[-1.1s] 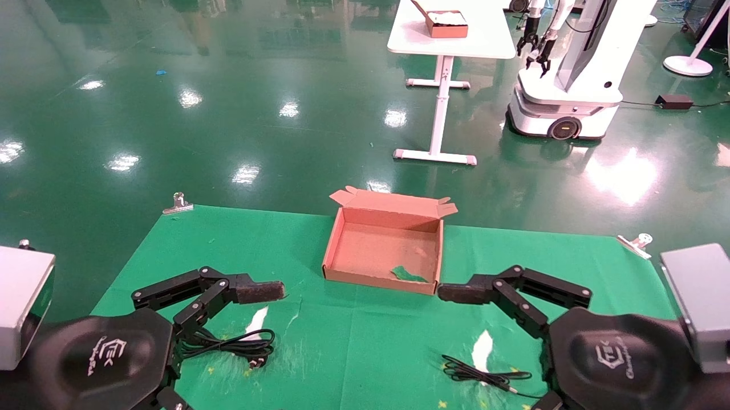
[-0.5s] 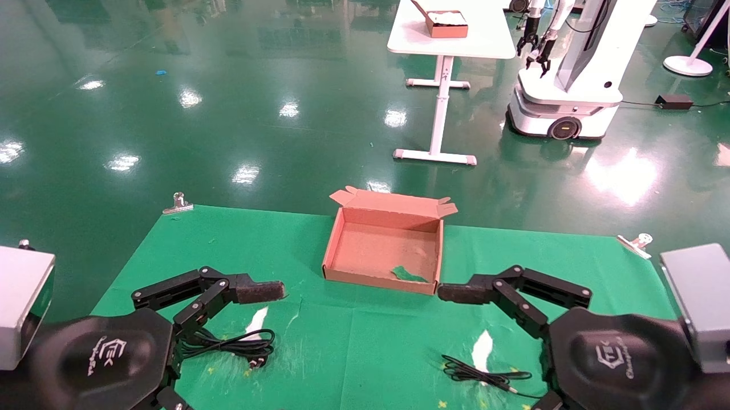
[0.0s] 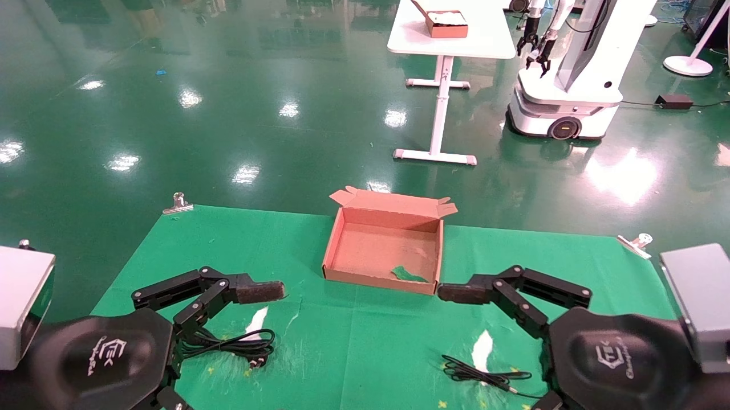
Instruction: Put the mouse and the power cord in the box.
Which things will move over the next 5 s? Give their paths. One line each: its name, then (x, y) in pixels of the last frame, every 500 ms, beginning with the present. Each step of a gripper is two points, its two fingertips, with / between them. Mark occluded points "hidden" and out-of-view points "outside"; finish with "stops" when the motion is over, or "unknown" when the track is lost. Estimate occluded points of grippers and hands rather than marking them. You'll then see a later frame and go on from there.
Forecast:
black wired mouse: (552, 376) (552, 376) (552, 376) (552, 376) (552, 376) (552, 376) (552, 376) (552, 375) (550, 367) (523, 329) (375, 239)
black bundled power cord: (224, 345) (224, 345) (224, 345) (224, 345) (224, 345) (224, 345) (224, 345) (224, 346) (226, 342) (245, 269) (315, 79)
robot's left gripper: (275, 407)/(274, 306) outside/(278, 320) outside/(272, 376) (233, 405)/(241, 353) (221, 383)/(230, 337) (214, 375)/(224, 330) (216, 373)/(225, 332) (221, 366)/(226, 340) (224, 355)/(226, 346) (260, 266)/(258, 261) (310, 114)/(307, 109)
robot's right gripper: (445, 391)/(451, 293) (448, 394)/(454, 300) outside/(487, 345) (505, 387)/(500, 335) (502, 380)/(496, 332) (503, 382)/(496, 335) (501, 379)/(496, 337) (497, 371)/(493, 345) (494, 360)/(494, 352) (509, 280)/(509, 275) (423, 225)/(424, 221)

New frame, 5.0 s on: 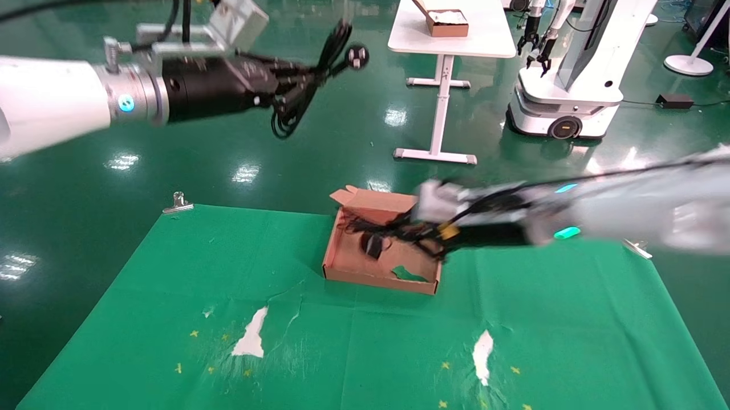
black wired mouse: (375, 239) (386, 252) (389, 257) (388, 257) (386, 256) (384, 252) stops
black bundled power cord: (315, 79) (277, 157) (323, 194) (394, 226) (390, 218) (378, 260) stops
robot's left gripper: (310, 114)/(307, 109) (289, 162)/(287, 156) (335, 199)/(333, 193) (386, 221)/(384, 216) (398, 208)/(395, 202) (404, 222)/(398, 211) (401, 256)/(385, 230) (373, 283)/(352, 239) (322, 335)/(308, 265) outside/(272, 309) outside/(272, 308)
robot's right gripper: (423, 225)/(424, 221) (417, 241)/(418, 238) (462, 210)/(465, 200) (659, 207)/(671, 170) (694, 263)/(708, 192) (649, 264)/(665, 186) (574, 295)/(585, 217) (514, 330)/(522, 248) (469, 366)/(476, 276) (444, 393)/(450, 294) (444, 393)/(450, 294)

